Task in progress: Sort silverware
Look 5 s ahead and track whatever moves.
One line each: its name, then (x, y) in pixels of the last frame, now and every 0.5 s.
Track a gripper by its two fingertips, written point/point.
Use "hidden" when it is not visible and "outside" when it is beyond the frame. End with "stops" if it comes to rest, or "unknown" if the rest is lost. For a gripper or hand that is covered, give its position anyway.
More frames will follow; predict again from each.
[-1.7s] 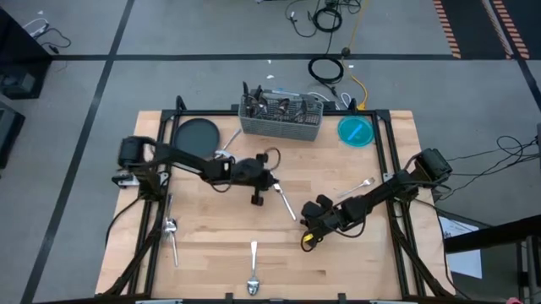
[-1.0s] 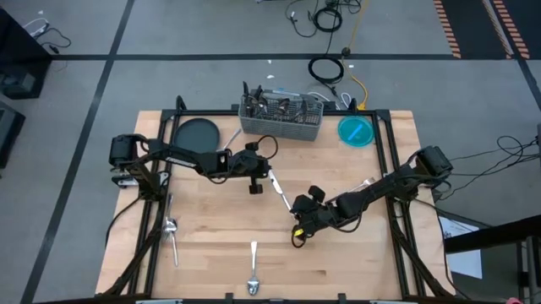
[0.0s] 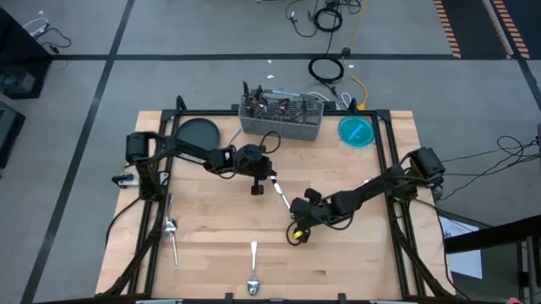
silver table knife: (282, 195) (284, 206) (285, 212) (284, 210) (283, 208) (285, 206) (288, 208) (289, 190) (287, 147) (276, 118) (276, 118)
robot's left gripper: (276, 174)/(276, 174) (277, 190)/(277, 190) (271, 205)/(271, 205) (271, 202)/(271, 202) (270, 199)/(270, 199) (276, 195)/(277, 197) (270, 173)/(272, 177) (268, 169)/(270, 173) (239, 135)/(241, 139) (243, 121)/(243, 125) (254, 106)/(255, 113)
robot's right gripper: (291, 217)/(291, 217) (310, 217)/(310, 217) (302, 204)/(302, 204) (291, 212)/(295, 204) (290, 221)/(297, 212) (299, 214)/(300, 213) (297, 217)/(298, 216) (294, 200)/(294, 199) (293, 154)/(293, 154) (283, 126)/(284, 125) (283, 124)/(284, 124)

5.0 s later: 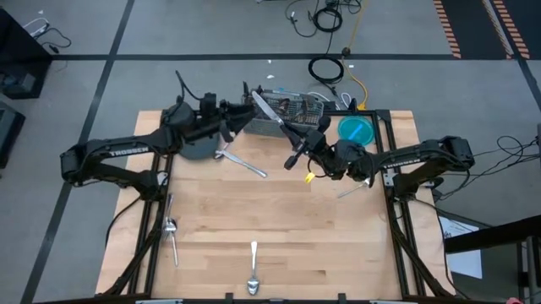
silver table knife: (276, 118) (275, 114) (275, 111) (268, 104) (259, 99) (252, 99) (248, 99) stops
robot's left gripper: (254, 106)/(255, 113) (260, 101)/(261, 109) (265, 94)/(266, 100) (266, 95)/(266, 95) (255, 84)/(255, 84) (234, 78)/(234, 78) (244, 95)/(244, 95) (248, 105)/(253, 110) (227, 100)/(235, 109) (202, 107)/(209, 116) (201, 112)/(208, 121)
robot's right gripper: (283, 124)/(284, 124) (283, 120)/(284, 119) (283, 118)/(283, 118) (283, 118)/(283, 117) (288, 118)/(292, 114) (294, 119)/(299, 113) (293, 121)/(298, 116) (291, 125)/(298, 117) (277, 151)/(284, 140) (238, 167)/(243, 156) (233, 160)/(238, 151)

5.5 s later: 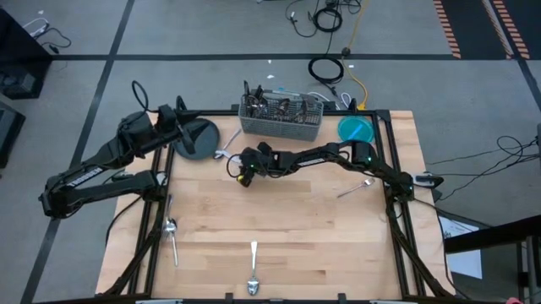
silver table knife: (242, 163) (241, 166) (240, 169) (233, 154) (230, 102) (228, 97) (222, 117) (216, 140) (213, 154) (216, 153) (219, 153)
robot's left gripper: (201, 113)/(208, 123) (204, 120)/(211, 130) (221, 139)/(228, 148) (214, 109)/(221, 119) (185, 102)/(189, 113) (204, 98)/(211, 109) (209, 90)/(217, 98) (216, 112)/(218, 115) (221, 147)/(222, 158) (225, 157)/(223, 170) (224, 152)/(223, 161)
robot's right gripper: (243, 168)/(248, 161) (247, 169)/(247, 168) (244, 172)/(244, 172) (236, 159)/(236, 159) (229, 102)/(229, 102) (231, 94)/(231, 94) (227, 98)/(227, 98) (229, 121)/(229, 121) (276, 164)/(276, 163) (285, 179)/(285, 175) (286, 189)/(286, 185)

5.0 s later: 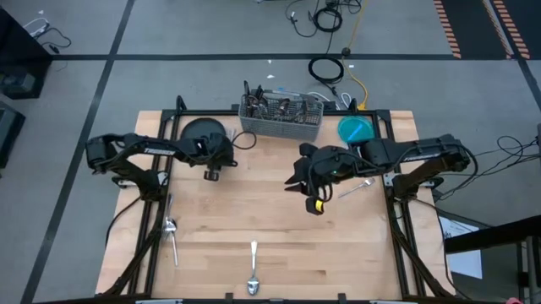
silver table knife: (219, 153) (225, 133) (232, 112) (238, 92) (244, 95) (247, 98) stops
robot's left gripper: (224, 152)/(223, 161) (223, 149)/(223, 149) (227, 90)/(227, 90) (239, 77)/(239, 77) (247, 83)/(247, 83) (254, 94)/(254, 94) (251, 95)/(254, 97) (248, 86)/(252, 90) (224, 87)/(229, 89) (224, 126)/(228, 129) (238, 144)/(241, 146)
robot's right gripper: (286, 189)/(286, 185) (284, 197)/(284, 192) (295, 167)/(296, 162) (305, 173)/(306, 168) (309, 174)/(310, 170) (309, 174)/(311, 170) (310, 177)/(311, 172) (310, 179)/(311, 174) (310, 179)/(311, 174) (327, 174)/(328, 169) (347, 177)/(348, 173)

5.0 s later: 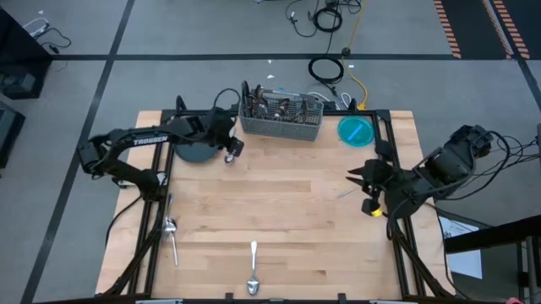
round silver soup spoon: (173, 239) (173, 239) (173, 239) (173, 239) (173, 239) (173, 239) (173, 239) (173, 239) (174, 239) (178, 241) (188, 243)
robot's left gripper: (238, 144)/(241, 146) (236, 187)/(238, 190) (195, 156)/(191, 159) (184, 148)/(182, 151) (194, 165)/(195, 167) (175, 201)/(175, 201) (171, 220)/(171, 220) (161, 223)/(161, 223) (162, 224)/(162, 224) (165, 225)/(165, 225) (187, 236)/(187, 236)
robot's right gripper: (347, 177)/(348, 173) (349, 167)/(351, 163) (281, 179)/(283, 175) (209, 206)/(209, 205) (208, 227)/(208, 227) (284, 160)/(284, 160) (332, 137)/(332, 137) (329, 142)/(329, 142) stops

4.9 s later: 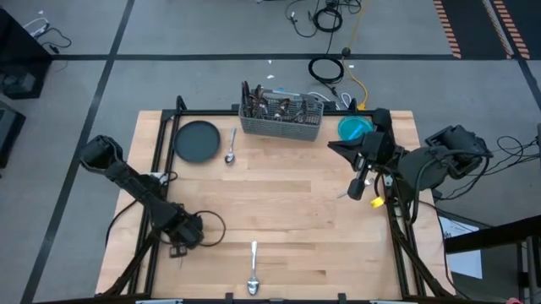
silver fork: (168, 225) (209, 223) (214, 222) (215, 222) (215, 221) (216, 220) (234, 157) (261, 100) (295, 92) (299, 97) (299, 106)
round silver soup spoon: (182, 242) (216, 248) (219, 246) stops
robot's left gripper: (181, 236)/(181, 236) (234, 213)/(234, 213) (223, 213)/(222, 214) (212, 214)/(208, 219) (215, 216)/(211, 221) (212, 219)/(212, 220) (252, 173)/(253, 174) (262, 94)/(262, 94) (301, 87)/(302, 88) (299, 95)/(300, 96) (300, 111)/(300, 111)
robot's right gripper: (330, 144)/(330, 144) (329, 144)/(329, 144) (341, 167)/(341, 167) (349, 210)/(350, 200) (348, 210)/(349, 199) (347, 210)/(349, 200) (348, 182)/(352, 172) (350, 168)/(355, 157) stops

